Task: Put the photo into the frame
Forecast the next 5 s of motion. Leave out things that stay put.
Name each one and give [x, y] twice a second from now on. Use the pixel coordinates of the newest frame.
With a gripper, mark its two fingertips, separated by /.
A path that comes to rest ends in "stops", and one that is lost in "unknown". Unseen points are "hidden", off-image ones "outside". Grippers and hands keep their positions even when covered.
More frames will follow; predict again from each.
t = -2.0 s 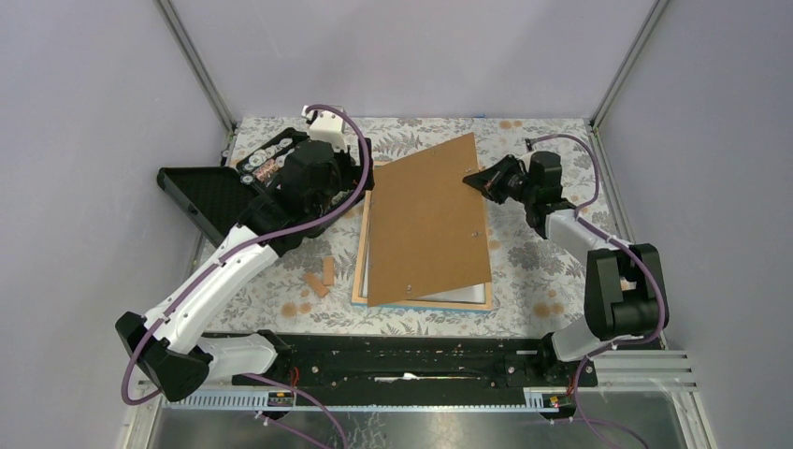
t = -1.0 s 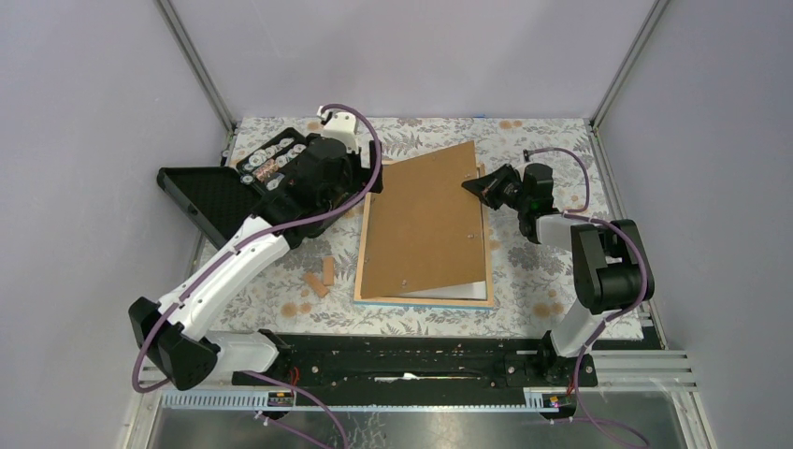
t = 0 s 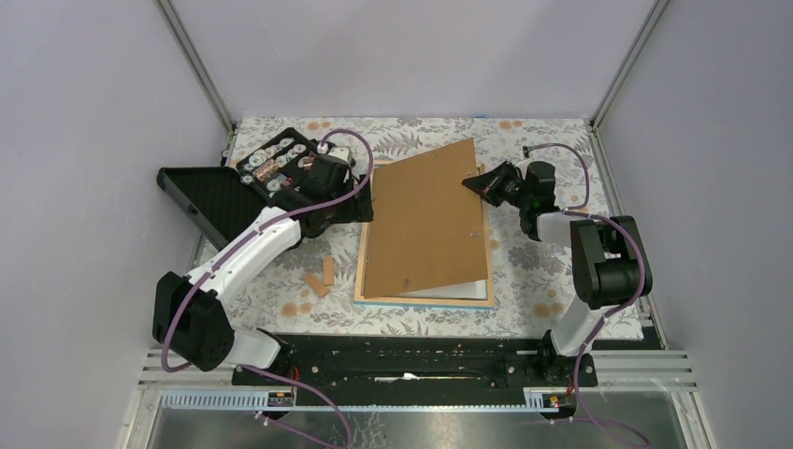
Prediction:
robot's left gripper: [338, 214]/[371, 213] [342, 234]/[362, 230] [344, 241]/[361, 238] [350, 247]/[365, 244] [352, 250]/[364, 247] [355, 251]/[365, 248] [360, 256]/[368, 254] [360, 255]/[370, 252] [363, 256]/[379, 250] [361, 251]/[386, 243] [361, 252]/[386, 244]
robot's right gripper: [464, 181]/[464, 181] [465, 181]/[465, 181] [467, 180]/[467, 180] [466, 183]/[466, 183] [467, 181]/[467, 181] [468, 181]/[468, 181] [469, 190]/[469, 190] [469, 195]/[470, 196] [463, 194]/[472, 199] [459, 215]/[489, 220] [464, 222]/[491, 226]

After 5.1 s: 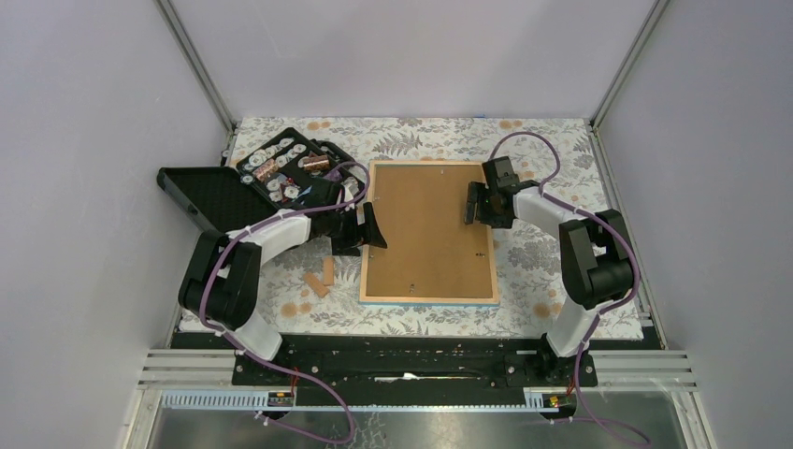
brown backing board: [429, 231] [428, 231] [428, 231] [429, 230] [437, 239] [446, 249] stops
wooden picture frame: [429, 231] [428, 231] [428, 231] [429, 230] [437, 239] [446, 249] stops
robot's left gripper: [360, 253]/[386, 245] [358, 252]/[385, 244] [363, 243]/[390, 234] [367, 242]/[395, 236] [377, 249]/[405, 245] [379, 250]/[407, 246] [381, 250]/[408, 245] [378, 243]/[407, 238] [374, 214]/[405, 209] stops
robot's right gripper: [466, 222]/[491, 226] [460, 220]/[485, 224] [459, 220]/[481, 223] [460, 213]/[481, 217] [471, 230]/[502, 236] [466, 236]/[498, 240] [459, 244]/[490, 249] [472, 248]/[503, 258] [487, 266]/[514, 286] [492, 276]/[510, 292] [490, 277]/[506, 290]

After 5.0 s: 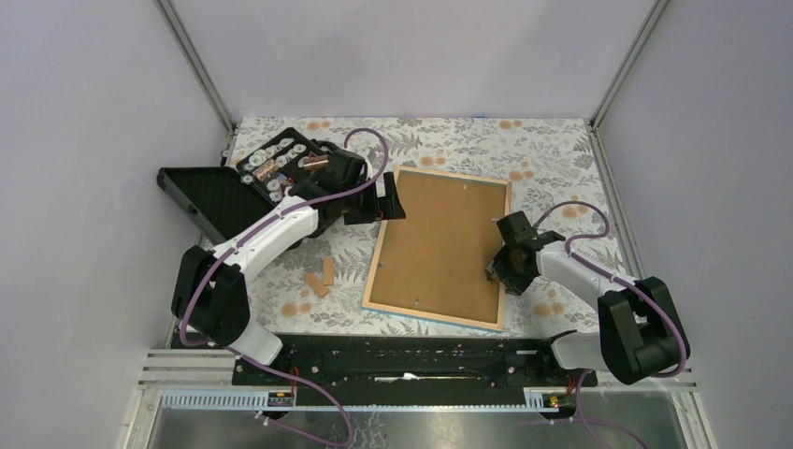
robot's right gripper: [490, 277]/[506, 290] [490, 278]/[505, 285] [484, 280]/[498, 284] [486, 281]/[500, 286] [500, 291]/[500, 291] [488, 275]/[505, 279] [476, 263]/[509, 271] [484, 221]/[508, 238] [488, 214]/[508, 231] [489, 217]/[511, 232] [498, 222]/[508, 228]

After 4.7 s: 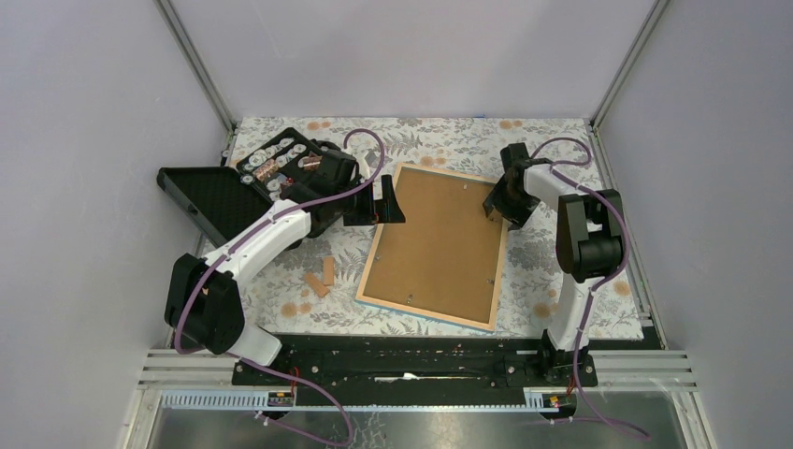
brown backing board: [440, 246] [437, 239] [435, 236] [435, 236] [435, 236] [438, 237] [457, 240] [470, 238] stops
wooden picture frame: [440, 247] [437, 241] [435, 237] [435, 237] [435, 237] [438, 238] [457, 241] [470, 238] stops
robot's left gripper: [374, 222]/[404, 219] [374, 221]/[403, 218] [372, 221]/[402, 218] [358, 225]/[389, 221] [358, 258]/[391, 251] [368, 303]/[400, 292] [381, 272]/[413, 261] [381, 233]/[411, 224] [380, 212]/[412, 207] [372, 199]/[404, 198] [393, 241]/[421, 239]
robot's right gripper: [490, 216]/[509, 229] [505, 226]/[505, 226] [491, 218]/[513, 224] [479, 256]/[510, 262] [486, 257]/[514, 267] [493, 259]/[496, 260] [499, 286]/[500, 286] [473, 288]/[476, 291] [452, 263]/[481, 271] [544, 225]/[571, 247] [554, 226]/[581, 247]

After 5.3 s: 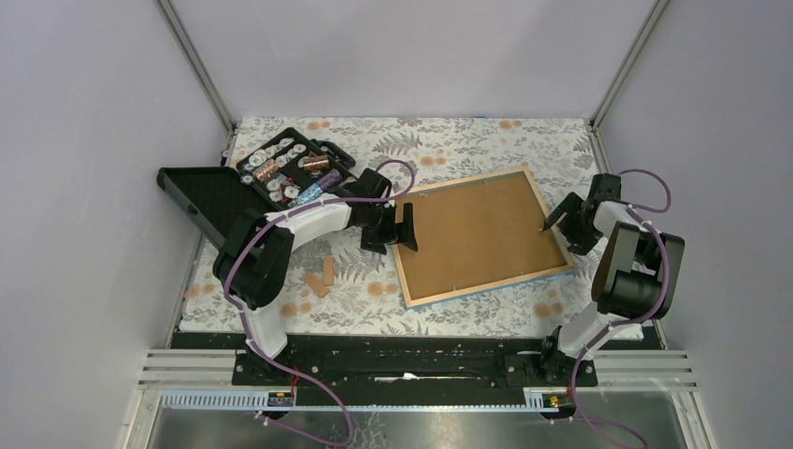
robot's left gripper: [386, 252]/[416, 248] [377, 250]/[407, 243] [376, 249]/[406, 243] [376, 249]/[406, 243] [376, 249]/[406, 243] [376, 249]/[406, 243] [376, 248]/[405, 242] [375, 247]/[405, 242] [378, 246]/[408, 241] [401, 192]/[430, 188] [403, 191]/[436, 191]
robot's right gripper: [544, 230]/[565, 249] [528, 245]/[547, 261] [522, 239]/[547, 259] [525, 242]/[550, 259] [527, 239]/[553, 257] [525, 239]/[549, 255] [534, 245]/[544, 250] [534, 244]/[544, 249] [525, 252]/[547, 268] [513, 260]/[533, 281] [510, 236]/[535, 259]

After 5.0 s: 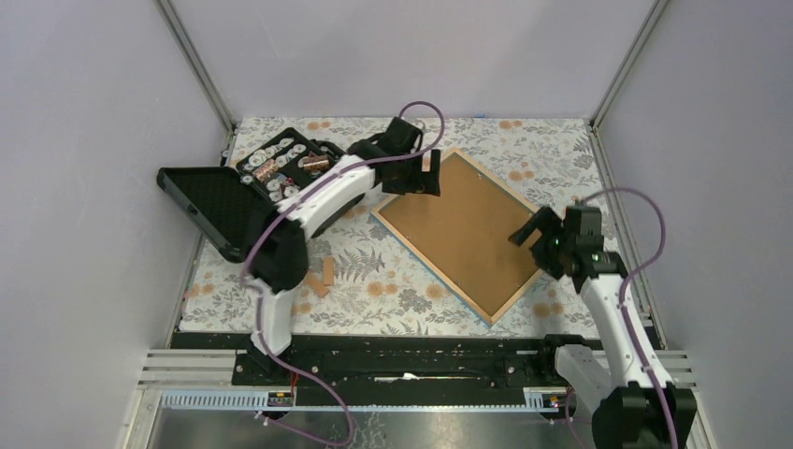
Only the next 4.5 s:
brown backing board: [475, 232] [475, 232] [472, 236] [465, 248] stops
wooden picture frame: [475, 233] [475, 233] [472, 237] [465, 248] stops
robot's left gripper: [404, 191]/[436, 191] [386, 271]/[418, 272] [409, 276]/[439, 275] [397, 257]/[428, 255] [391, 253]/[422, 256] stops
robot's right gripper: [510, 238]/[534, 261] [517, 170]/[544, 188] [525, 201]/[550, 218] [516, 240]/[541, 259] [520, 257]/[544, 270] [524, 257]/[542, 267] [527, 258]/[537, 263] [517, 229]/[545, 243] [505, 193]/[531, 206] [501, 200]/[518, 208]

